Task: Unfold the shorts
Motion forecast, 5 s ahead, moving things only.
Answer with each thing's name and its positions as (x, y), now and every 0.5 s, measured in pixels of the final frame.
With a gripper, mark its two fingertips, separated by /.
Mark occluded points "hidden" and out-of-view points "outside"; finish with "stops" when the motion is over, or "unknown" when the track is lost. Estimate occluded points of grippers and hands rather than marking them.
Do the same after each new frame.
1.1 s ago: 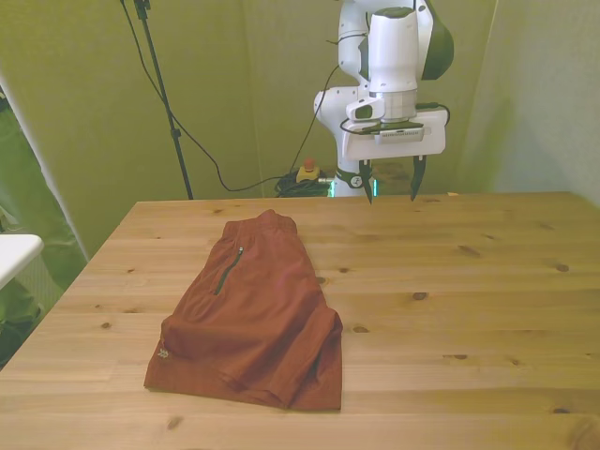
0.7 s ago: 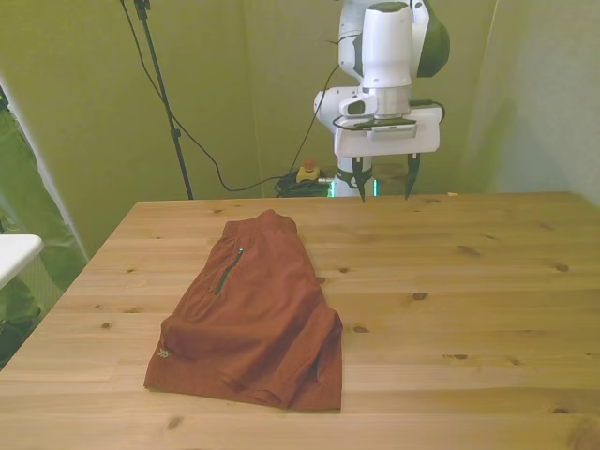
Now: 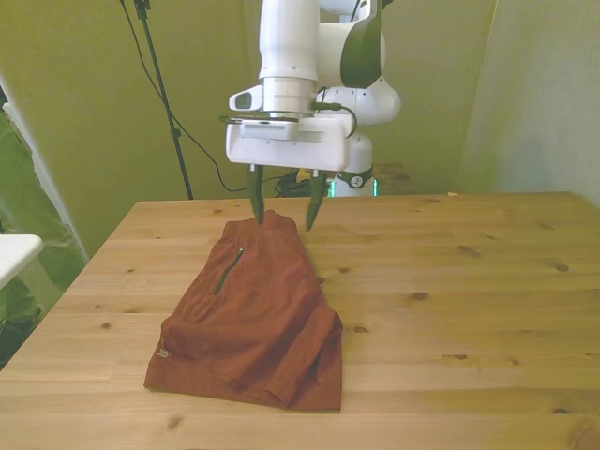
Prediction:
rust-brown shorts: (254, 321) (254, 321) (254, 321) (254, 321) (254, 321) (254, 321) (262, 320) (286, 321) (306, 325) stops
gripper: (259, 220)/(302, 228) (180, 276)/(211, 295) (163, 316)/(186, 339) (174, 329)/(193, 349) (183, 336)/(194, 346) (196, 325)/(197, 325) (285, 269)/(285, 269) (406, 270)/(406, 270) (468, 295)/(468, 295) (467, 287)/(483, 289) (379, 229)/(414, 233)

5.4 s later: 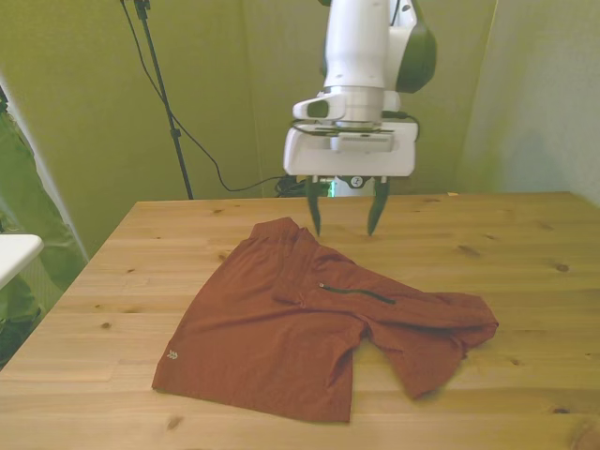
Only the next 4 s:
gripper: (323, 230)/(371, 230) (265, 272)/(308, 261) (261, 288)/(300, 271) (270, 303)/(308, 282) (282, 300)/(308, 284) (284, 299)/(297, 291) (291, 294)/(291, 294) (288, 266)/(288, 266) (353, 218)/(353, 218)

